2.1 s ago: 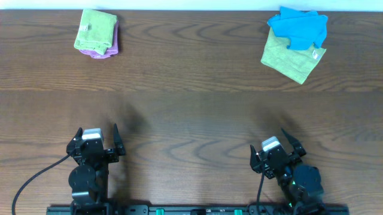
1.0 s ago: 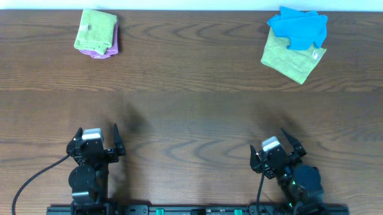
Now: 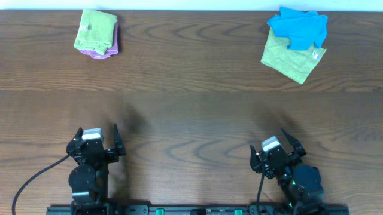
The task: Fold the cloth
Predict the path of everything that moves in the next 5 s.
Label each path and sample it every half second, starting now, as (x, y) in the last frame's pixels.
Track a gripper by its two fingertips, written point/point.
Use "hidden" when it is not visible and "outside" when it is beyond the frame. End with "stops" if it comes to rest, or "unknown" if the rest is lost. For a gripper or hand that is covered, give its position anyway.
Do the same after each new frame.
blue cloth: (299, 28) (299, 28) (299, 28) (299, 28) (299, 28) (299, 28) (299, 28) (299, 28) (298, 28) (286, 30) (256, 54)
robot's right gripper: (252, 146)/(280, 131) (250, 134)/(282, 118) (262, 121)/(300, 112) (293, 51)/(326, 57) (269, 37)/(293, 43) (273, 36)/(299, 42) (287, 35)/(312, 34) (288, 46)/(305, 44) (299, 41)/(299, 41) (283, 17)/(283, 17) (255, 13)/(255, 13)

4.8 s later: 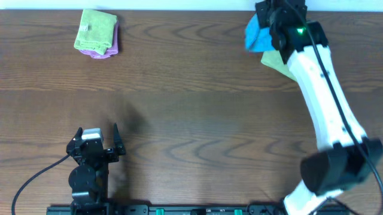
blue cloth: (269, 33) (237, 84) (225, 116) (232, 120) (239, 124) (264, 123) (203, 91) (215, 94) (224, 96) (224, 96) (221, 97)
robot's right gripper: outside (232, 56)/(232, 56) (230, 106)/(230, 106) (257, 111)/(257, 111) (272, 96)/(272, 96) (262, 102)/(262, 102) (230, 65)/(230, 65) (232, 67)/(265, 51) (225, 106)/(249, 91) (213, 133)/(228, 112) (231, 116)/(239, 105)

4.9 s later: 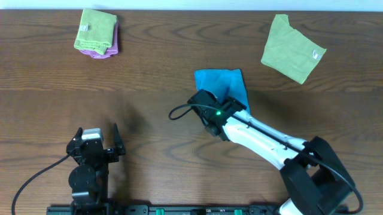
blue cloth: (224, 96) (207, 101) (190, 107) (175, 109) (195, 89) (203, 84) stops
robot's left gripper: (83, 129)/(115, 125) (82, 129)/(115, 125) (83, 129)/(115, 125) (82, 129)/(115, 125) (83, 129)/(115, 125) (82, 129)/(115, 125) (83, 129)/(115, 125) (88, 126)/(119, 123) (99, 119)/(129, 121) (109, 113)/(138, 120) (139, 76)/(165, 83)
robot's right gripper: (227, 119)/(238, 104) (228, 107)/(228, 107) (165, 111)/(165, 111) (161, 101)/(161, 101) (219, 70)/(246, 54) (217, 89)/(239, 76) (229, 91)/(255, 77) (258, 140)/(290, 125) (252, 147)/(284, 133) (235, 137)/(264, 127) (245, 129)/(276, 121)

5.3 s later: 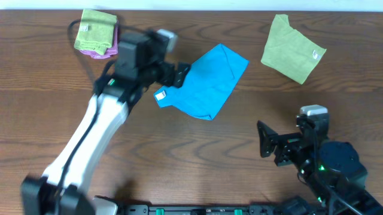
robot's left gripper: (165, 55)/(191, 66) (201, 60)/(220, 76) (211, 62)/(229, 81) (213, 68)/(230, 86) (216, 68)/(231, 85) (212, 64)/(229, 81) (215, 58)/(233, 75) (213, 64)/(229, 80) stops
robot's right gripper: (259, 123)/(294, 117) (271, 127)/(309, 124) (270, 137)/(307, 134) (269, 139)/(306, 137) (268, 141)/(304, 138) (267, 143)/(302, 140) stops

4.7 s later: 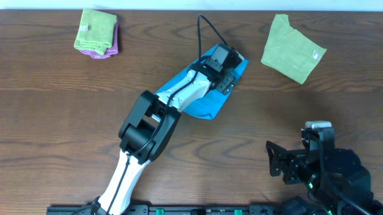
robot's left gripper: (215, 67)/(231, 82) (212, 62)/(228, 78) (217, 68)/(217, 68) (181, 46)/(181, 46) (133, 49)/(156, 57) (148, 36)/(175, 44) (163, 43)/(171, 45) (173, 57)/(173, 57) (175, 48)/(175, 48) (175, 50)/(176, 50) (172, 48)/(173, 48)
robot's right gripper: (268, 143)/(301, 140) (268, 143)/(301, 140) (268, 143)/(300, 140) (268, 142)/(299, 139) (267, 139)/(297, 137) (265, 123)/(265, 123) (253, 115)/(253, 115) (254, 117)/(254, 117) (253, 119)/(253, 119) (250, 121)/(250, 121) (224, 115)/(224, 115)

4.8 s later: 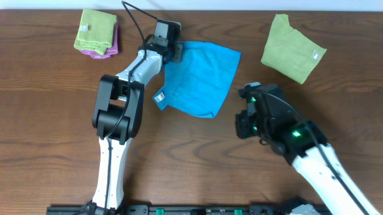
blue cloth: (199, 79) (199, 79) (199, 80) (199, 80) (196, 82) (191, 86) (191, 89) (192, 91) stops
robot's left gripper: (173, 49)/(174, 49) (171, 48)/(172, 48) (171, 48)/(171, 48) (171, 48)/(171, 48) (170, 49)/(170, 49) (164, 53)/(164, 53) (158, 62)/(158, 62) (158, 63)/(159, 63) (139, 60)/(140, 60) (141, 122)/(141, 122) (140, 128)/(143, 127)
robot's right gripper: (238, 117)/(238, 117) (212, 113)/(212, 113) (205, 113)/(205, 113) (208, 120)/(208, 120) (212, 126)/(212, 126) (221, 132)/(221, 132) (230, 130)/(230, 130) (236, 122)/(236, 122) (266, 111)/(266, 111) (274, 130)/(274, 130) (248, 126)/(250, 127)

